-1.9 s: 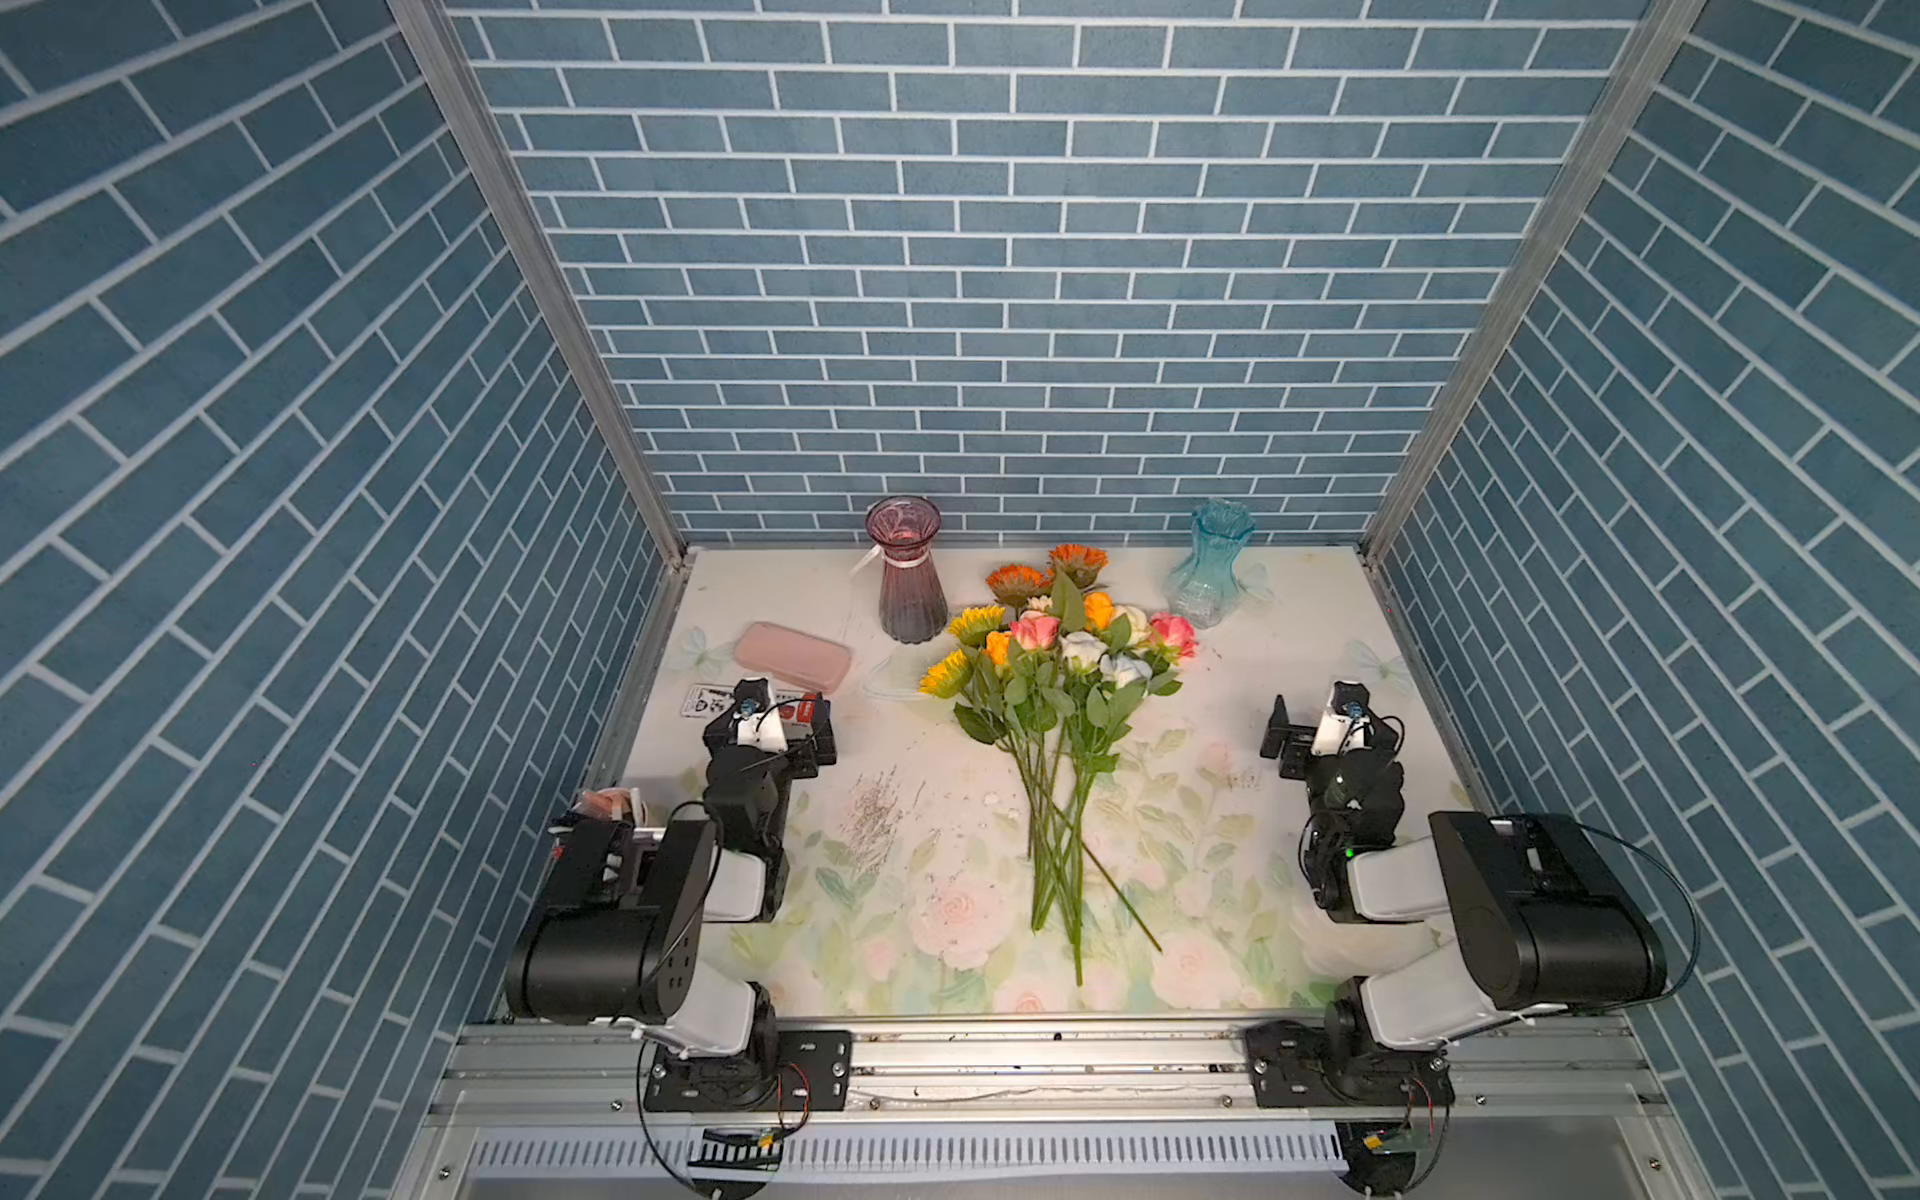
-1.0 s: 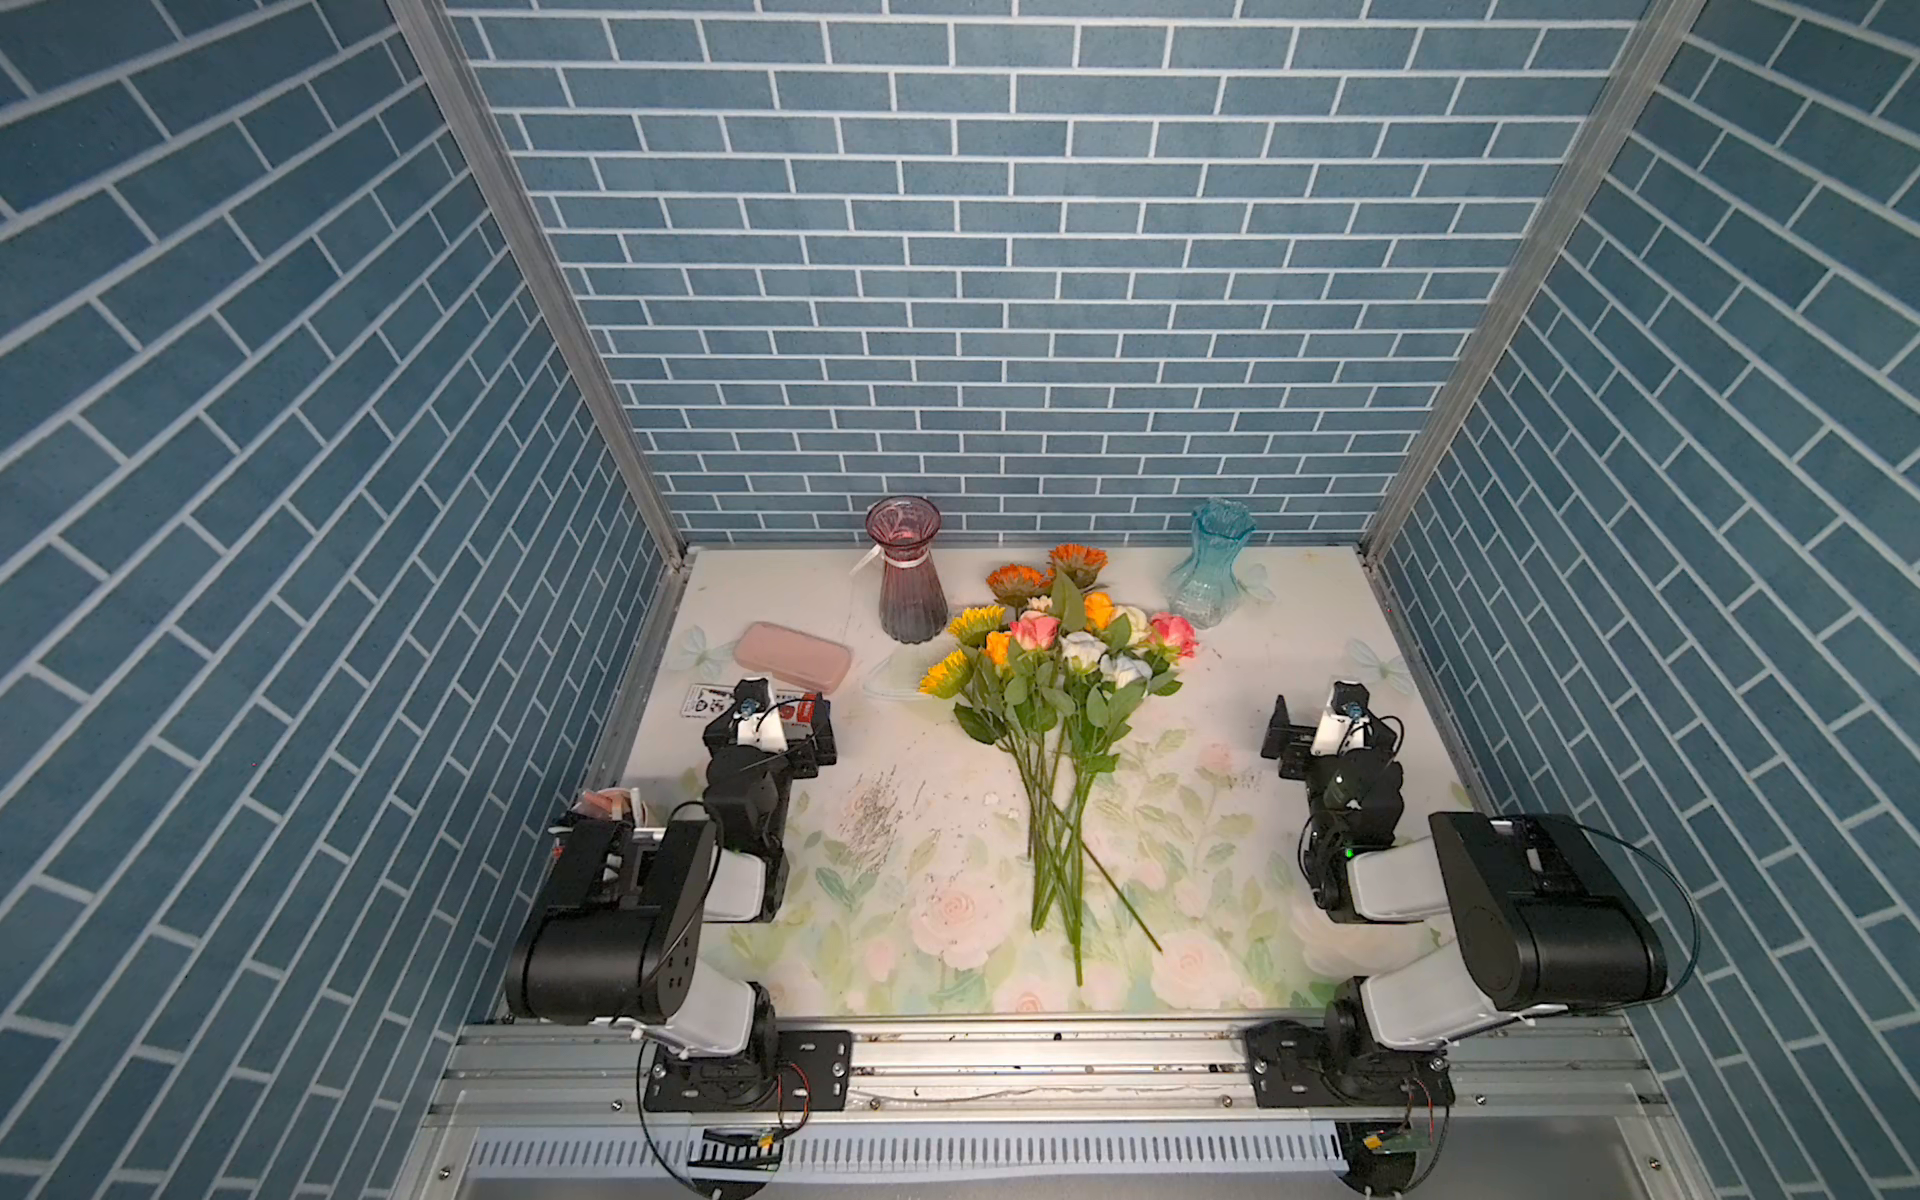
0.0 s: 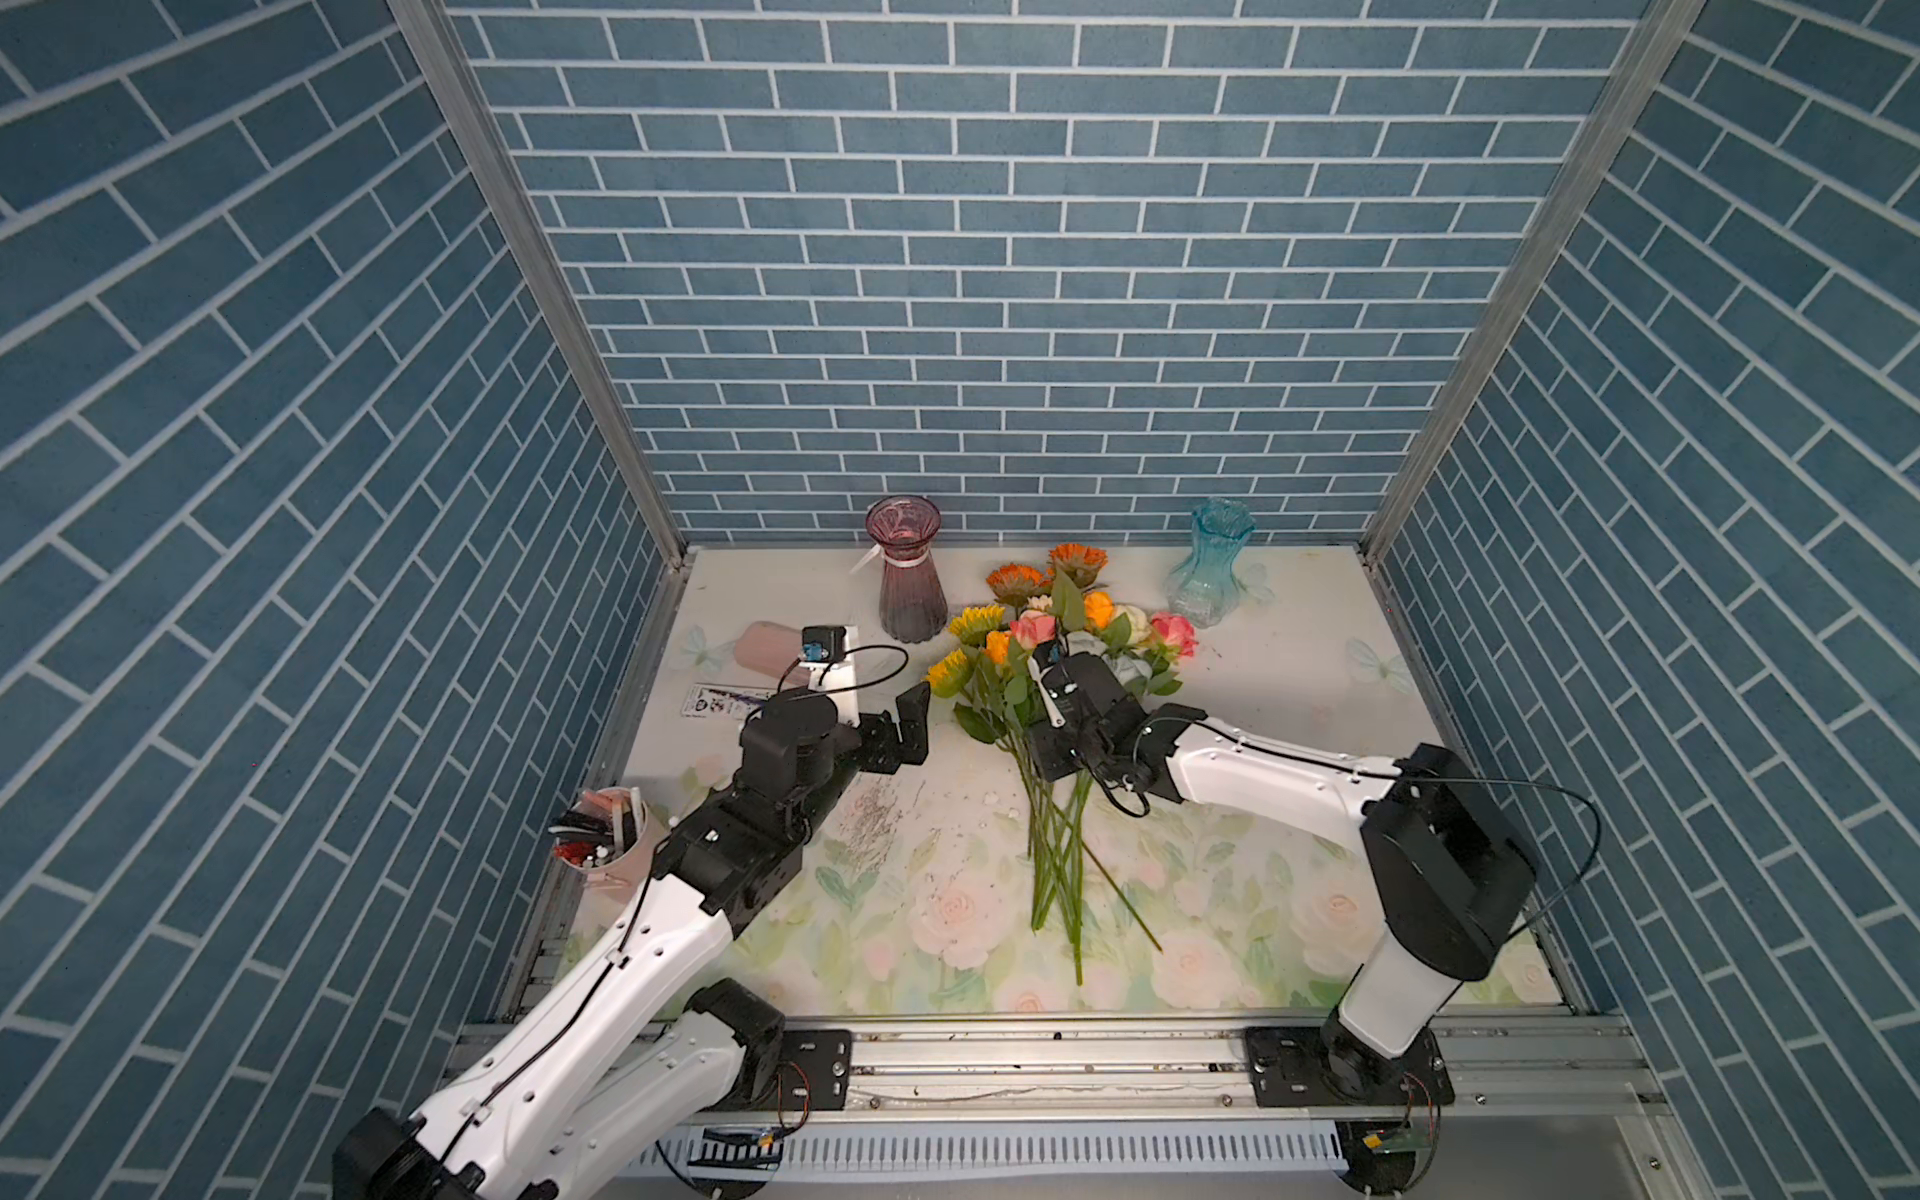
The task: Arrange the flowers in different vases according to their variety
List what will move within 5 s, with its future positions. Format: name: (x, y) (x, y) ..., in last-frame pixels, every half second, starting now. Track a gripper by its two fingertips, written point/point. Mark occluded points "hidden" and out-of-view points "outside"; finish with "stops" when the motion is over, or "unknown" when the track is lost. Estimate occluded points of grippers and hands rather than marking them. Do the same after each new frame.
pink rose: (1041, 723) (1041, 723) (1041, 723) (1041, 723) (1036, 721) (1047, 677) (1222, 494) (1359, 264) (1293, 318) (1269, 354) (1243, 435)
left gripper: (822, 684)/(924, 684) (832, 717)/(931, 717) (834, 717)/(933, 717) (834, 720)/(933, 720) (834, 720)/(933, 720) (836, 720)/(935, 720) (841, 716)/(942, 716) stops
right gripper: (1023, 714)/(1086, 696) (1012, 724)/(1065, 709) (1016, 730)/(1063, 716) (1024, 734)/(1052, 727) (1031, 730)/(1048, 727) (1049, 695)/(1064, 692) (1206, 531)/(1221, 531) (1326, 321)/(1341, 321) (1278, 345)/(1290, 345) (1251, 381)/(1263, 381) (1232, 443)/(1246, 441)

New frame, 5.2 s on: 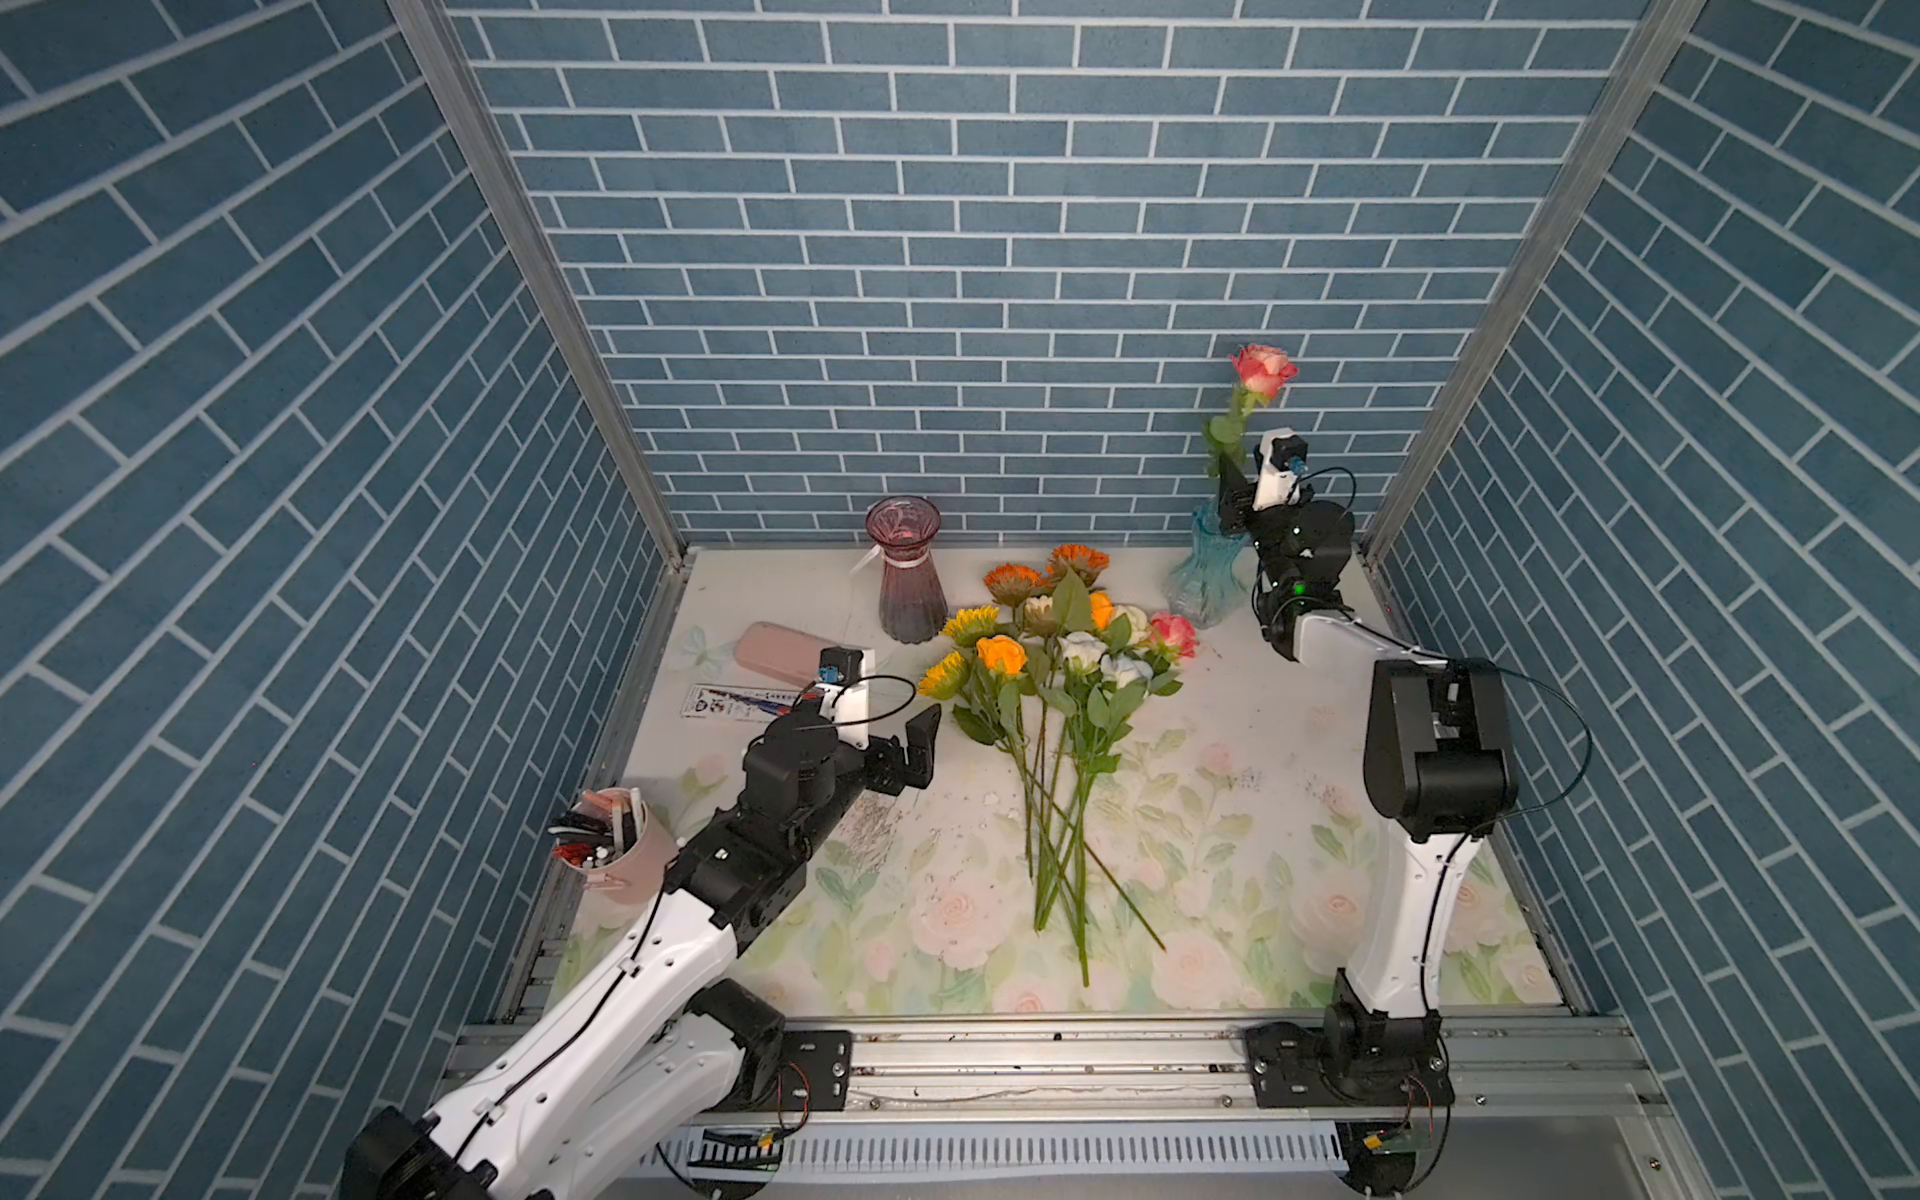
orange rose: (1017, 735) (1017, 735) (1017, 735) (1017, 735) (1017, 735) (1010, 737) (1059, 655) (1149, 516) (1317, 264) (1275, 303) (1234, 398)
left gripper: (840, 705)/(939, 705) (840, 705)/(939, 705) (840, 703)/(941, 703) (854, 707)/(951, 734) (869, 725)/(957, 774) (877, 735)/(961, 788) (877, 734)/(961, 786) (873, 732)/(957, 780) stops
right gripper: (1224, 468)/(1239, 465) (1195, 526)/(1263, 505) (1064, 664)/(1132, 623) (1004, 747)/(1063, 704) (998, 759)/(1045, 726) (1007, 757)/(1032, 741) (1059, 684)/(1074, 678) (1140, 564)/(1155, 564) (1284, 339)/(1299, 339) (1257, 357)/(1272, 357) (1238, 417)/(1272, 410)

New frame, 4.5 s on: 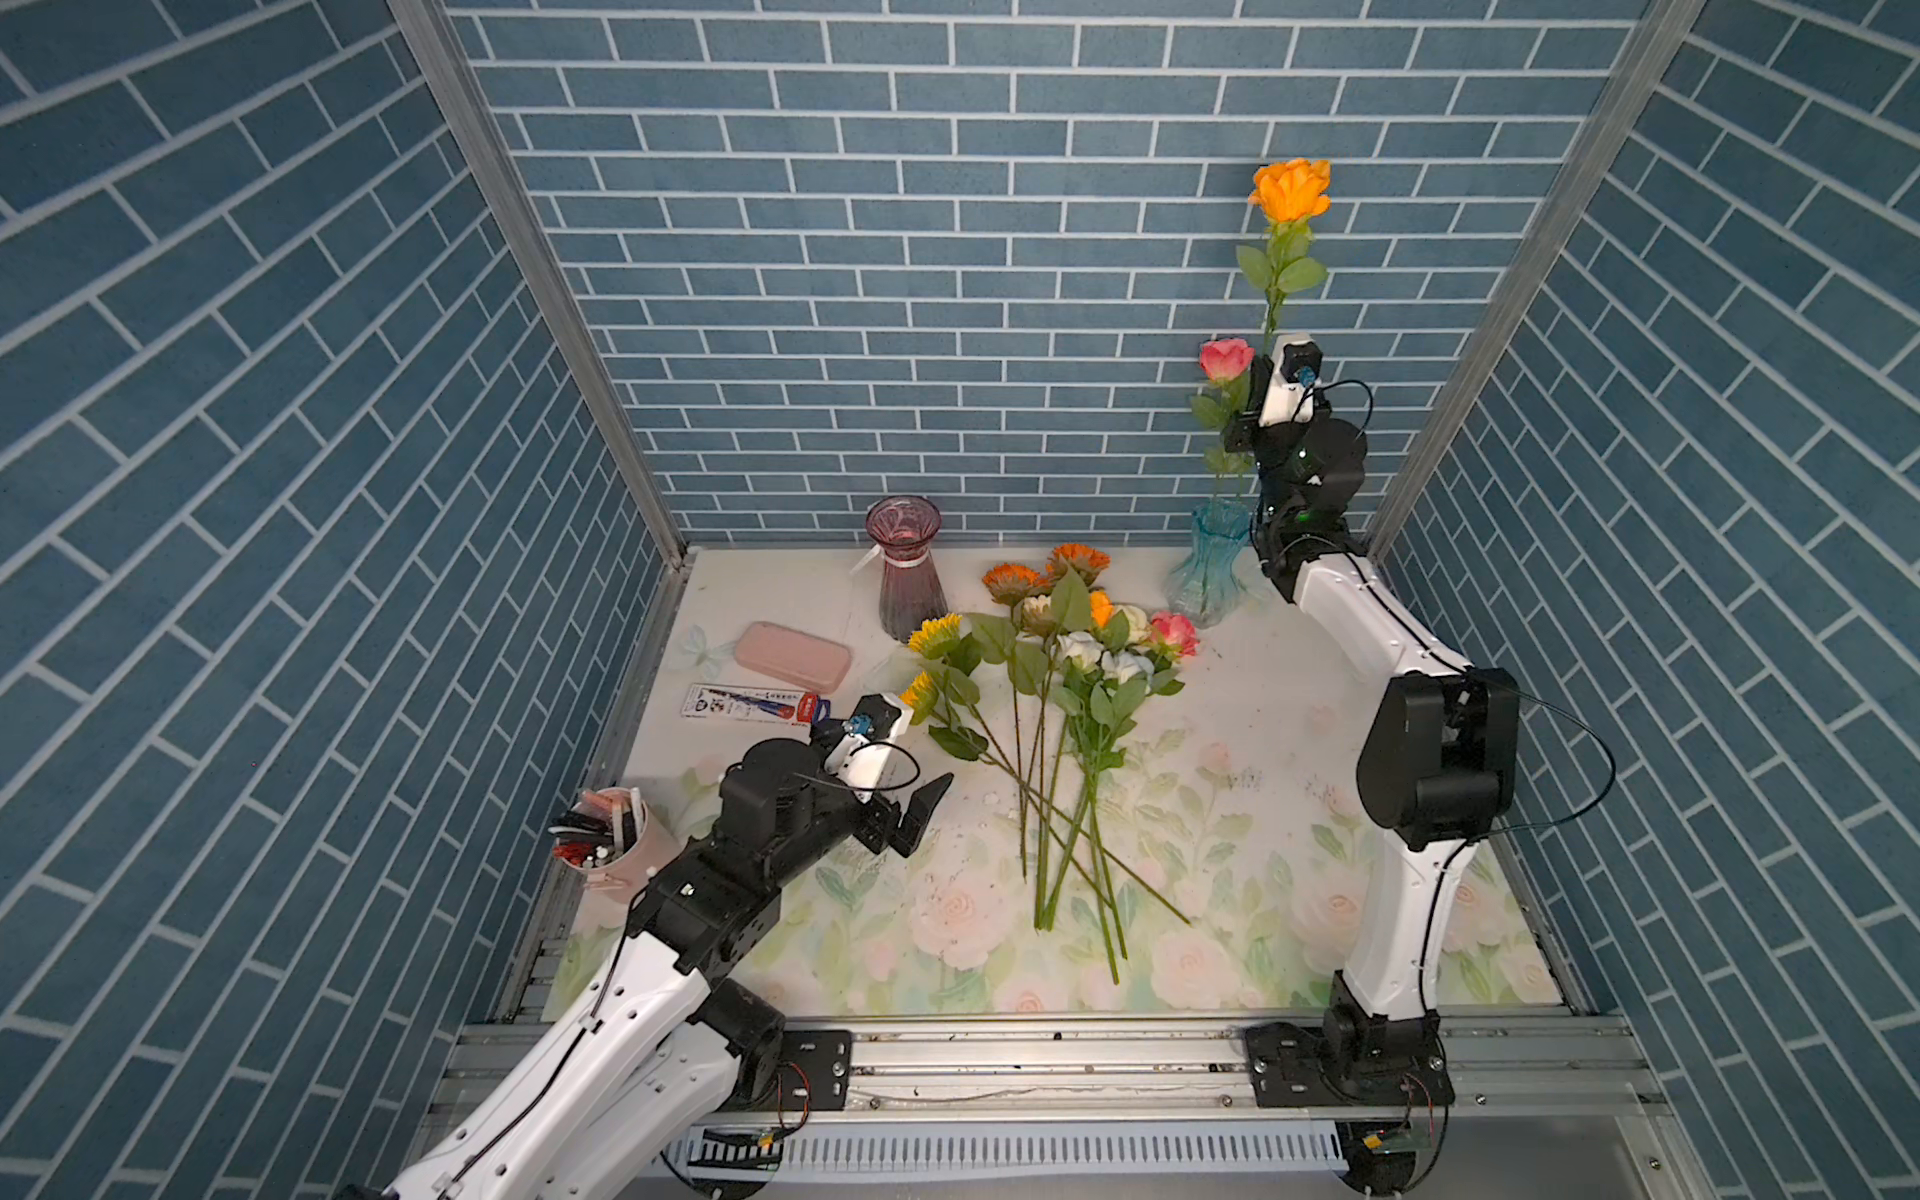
orange rose: (1275, 303) (1234, 398) (1193, 494) (1189, 516) stops
right gripper: (1257, 357)/(1272, 357) (1238, 417)/(1272, 410) (1219, 477)/(1272, 463) (1194, 584)/(1259, 555) (1167, 702)/(1242, 657) (1099, 778)/(1161, 742) (1092, 773)/(1148, 750) (1092, 776)/(1138, 756) (1090, 771)/(1128, 754) (1088, 765)/(1119, 752) (1087, 765)/(1109, 754)

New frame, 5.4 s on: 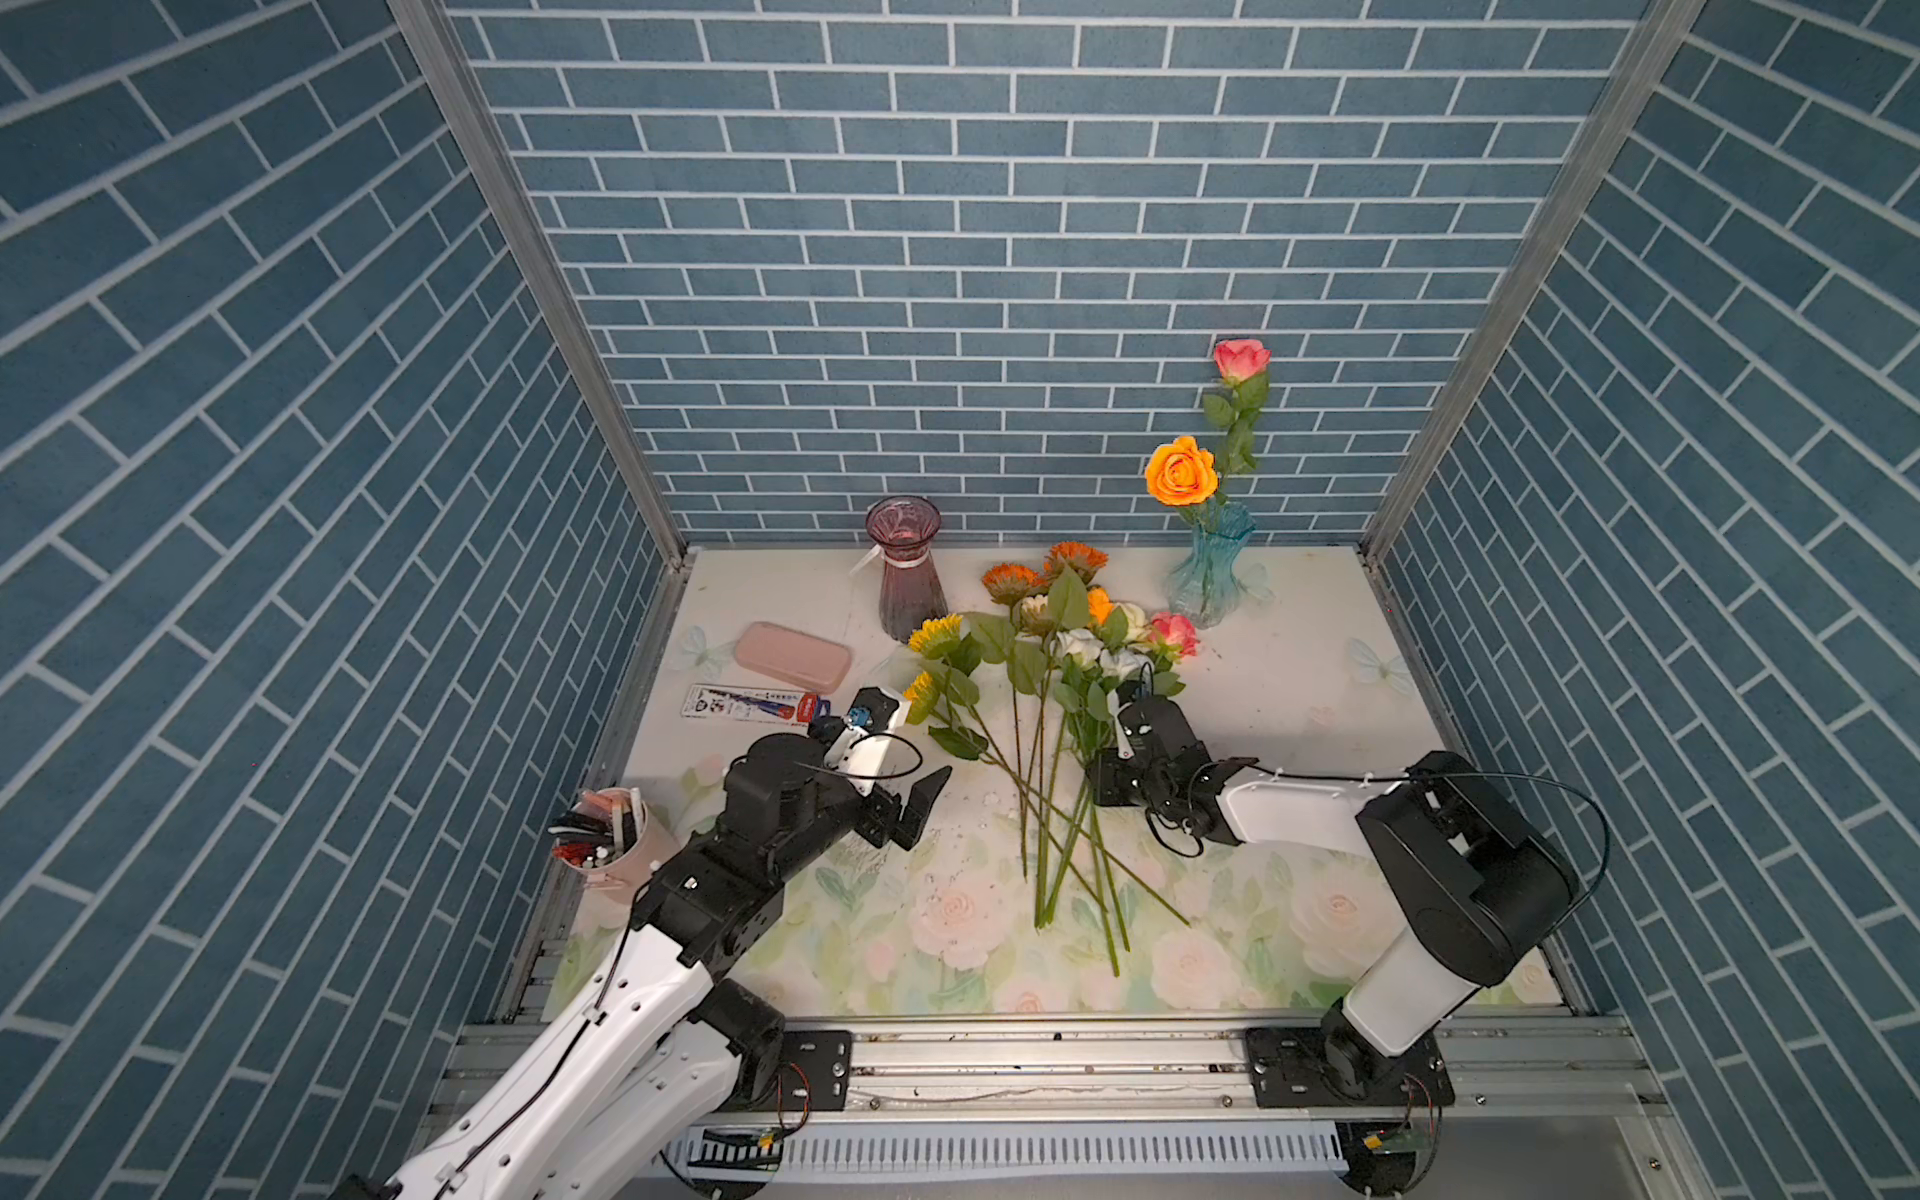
white rose: (1101, 771) (1113, 762) (1095, 715) (1257, 549) (1301, 450) (1304, 375) (1296, 355) (1272, 419) (1260, 446) stops
right gripper: (1089, 765)/(1104, 759) (1098, 756)/(1113, 750) (1083, 726)/(1098, 718) (1236, 574)/(1251, 572) (1276, 474)/(1291, 474) (1277, 395)/(1292, 395) (1271, 373)/(1286, 372) (1255, 434)/(1270, 432) (1238, 491)/(1267, 482) (1222, 546)/(1274, 526) (1206, 600)/(1281, 570)

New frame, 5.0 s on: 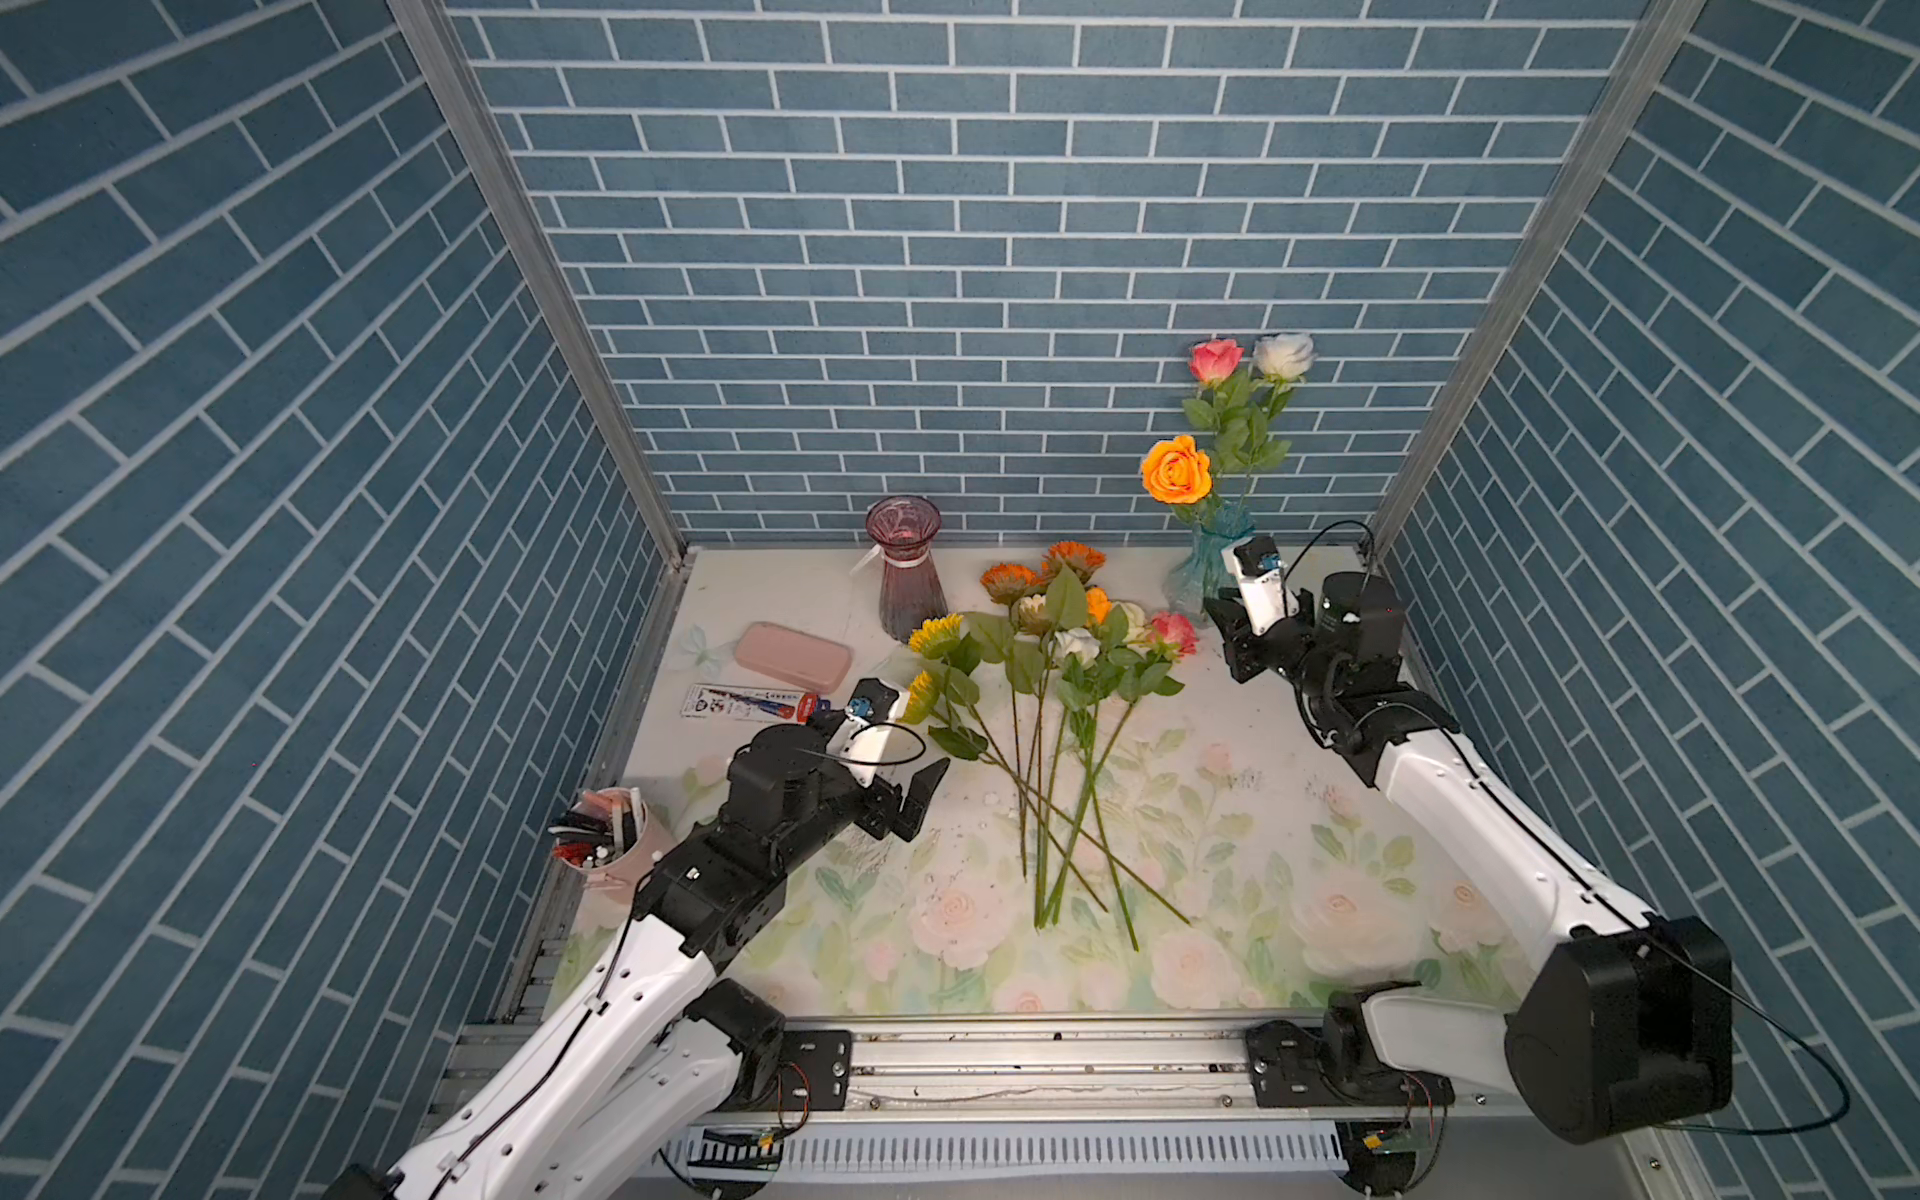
white rose: (1089, 759) (1089, 759) (1089, 759) (1089, 756) (1092, 756) (1098, 708) (1105, 656) (1140, 572) (1290, 360) (1281, 387) (1272, 414)
right gripper: (1206, 600)/(1281, 570) (1112, 716)/(1174, 679) (1074, 753)/(1125, 717) (1074, 750)/(1113, 723) (1074, 741)/(1092, 732) (1085, 703)/(1100, 694) (1097, 662)/(1112, 653) (1135, 590)/(1150, 583) (1275, 390)/(1290, 390) (1265, 403)/(1281, 403) (1255, 416)/(1272, 416)

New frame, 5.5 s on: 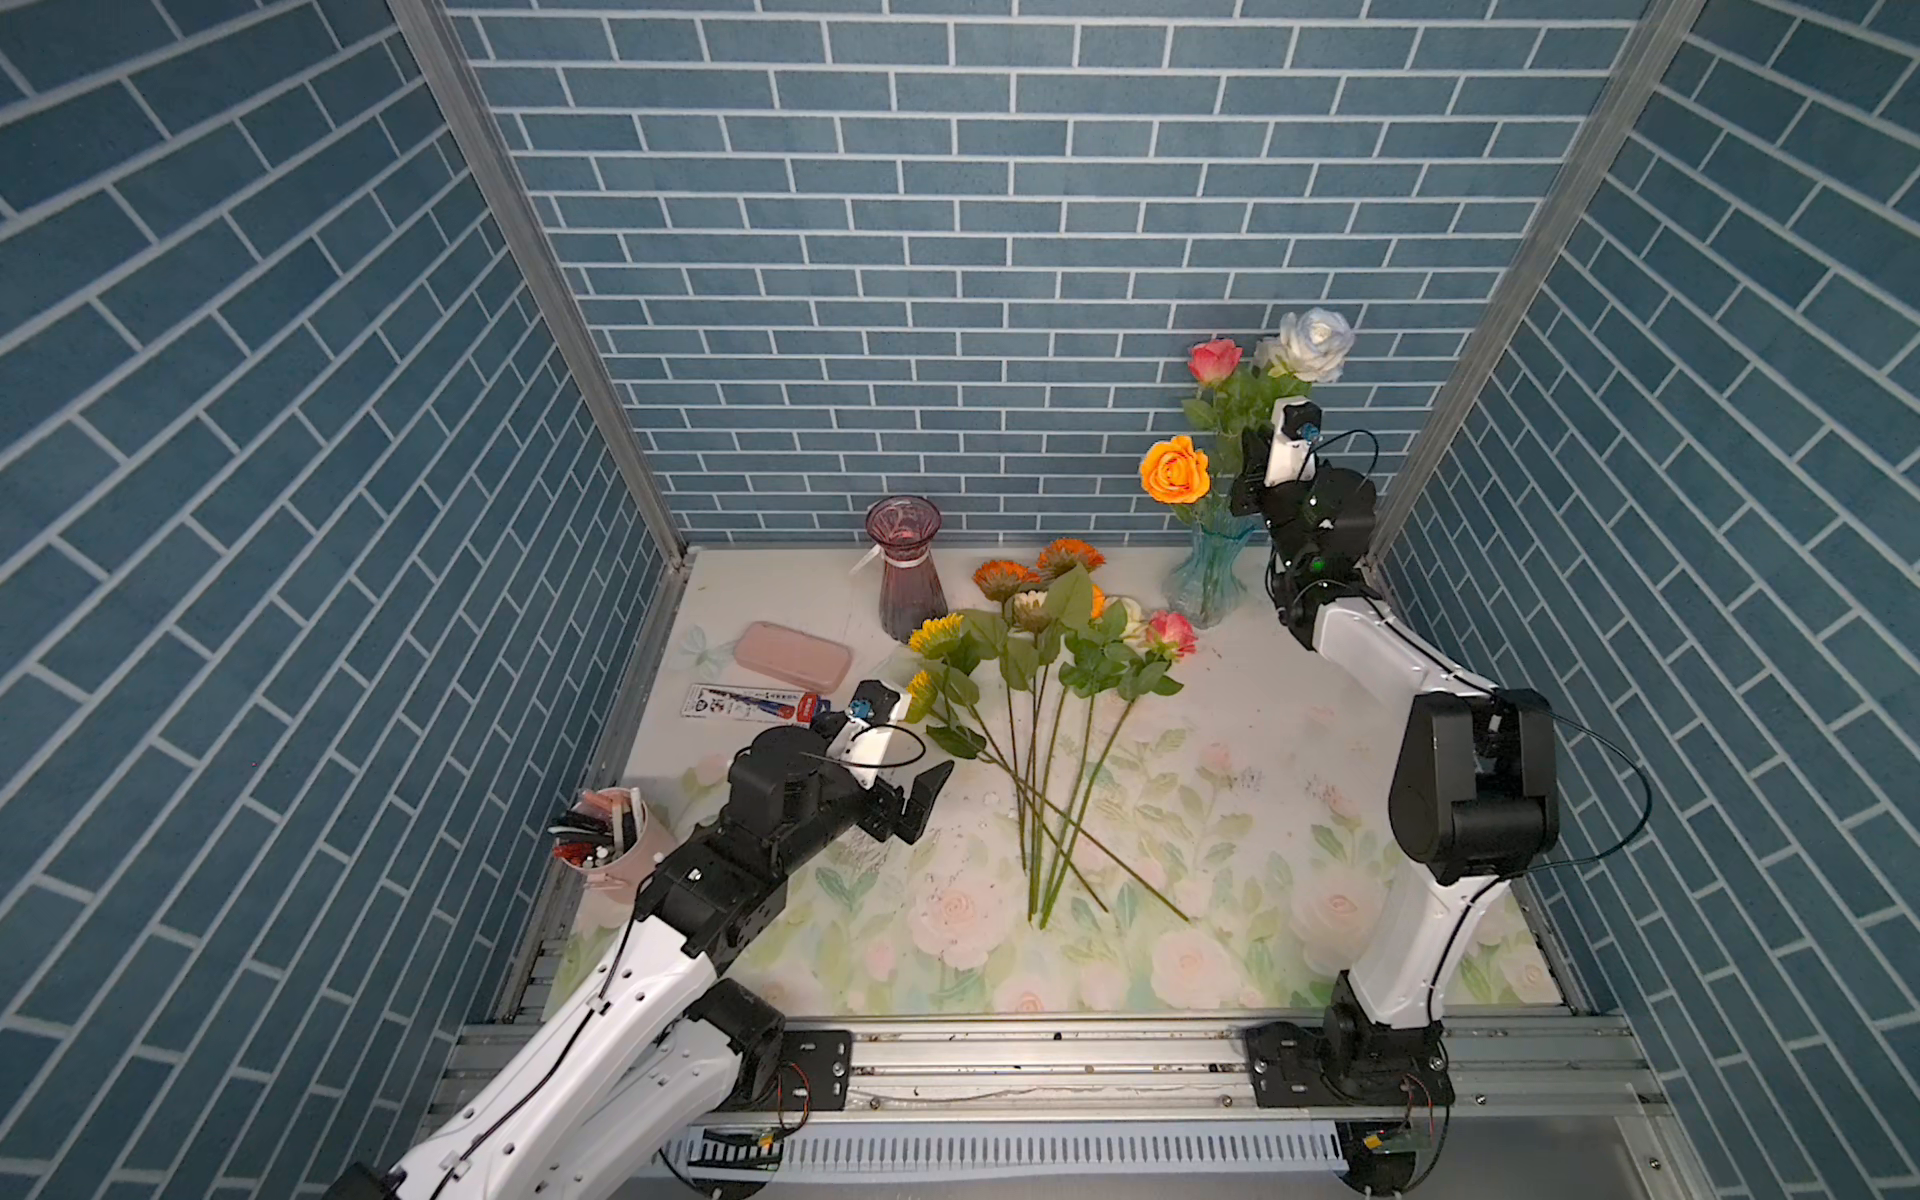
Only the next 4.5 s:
white rose: (1263, 441) (1224, 453) (1185, 465) stops
dark orange sunflower: (1008, 687) (1008, 687) (1008, 687) (1008, 687) (1008, 687) (1008, 687) (1008, 687) (1008, 682) (1014, 615) (1008, 456)
left gripper: (870, 714)/(954, 759) (876, 691)/(963, 729) (882, 669)/(972, 699) (957, 674)/(1024, 696) (1010, 673)/(1058, 688) (996, 660)/(1047, 672) (996, 660)/(1041, 669) (1006, 662)/(1024, 667) (1008, 603)/(1020, 606) (996, 492)/(1011, 495)
right gripper: (1245, 429)/(1263, 429) (1251, 493)/(1302, 483) (1257, 558)/(1341, 537) (1244, 620)/(1334, 587) (1217, 683)/(1313, 636) (1179, 705)/(1266, 657) (1176, 708)/(1263, 660) stops

